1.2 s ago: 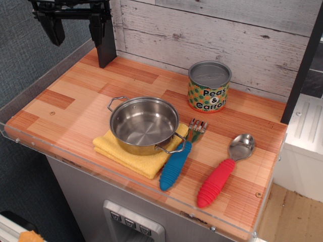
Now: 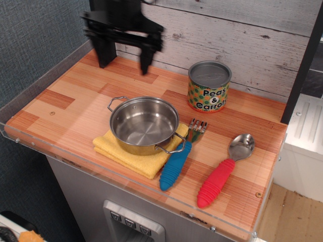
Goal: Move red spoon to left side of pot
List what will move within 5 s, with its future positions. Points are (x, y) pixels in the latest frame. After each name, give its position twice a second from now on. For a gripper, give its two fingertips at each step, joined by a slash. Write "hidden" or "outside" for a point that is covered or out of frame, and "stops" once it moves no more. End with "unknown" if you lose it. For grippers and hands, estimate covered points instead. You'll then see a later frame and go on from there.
red-handled spoon: (226, 169) (226, 169) (226, 169) (226, 169) (226, 169) (226, 169) (223, 170) (206, 145) (164, 106) (113, 86) (86, 85)
black robot gripper: (103, 64)/(144, 74) (155, 93)/(194, 110) (184, 121)/(222, 143) (200, 146)/(236, 170) (206, 161)/(241, 185) (210, 167)/(239, 186) (212, 169)/(231, 182) (198, 145)/(213, 155) (157, 106)/(173, 113) (106, 87)/(121, 93) (79, 86)/(94, 92)

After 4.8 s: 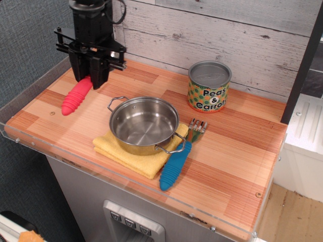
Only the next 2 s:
red-handled spoon: (88, 81) (83, 90) (82, 99) (84, 105) (85, 111)
black robot gripper: (81, 82)/(96, 89) (76, 91)/(91, 97) (76, 100)/(88, 106) (72, 102)/(91, 110) (69, 104)/(93, 115)

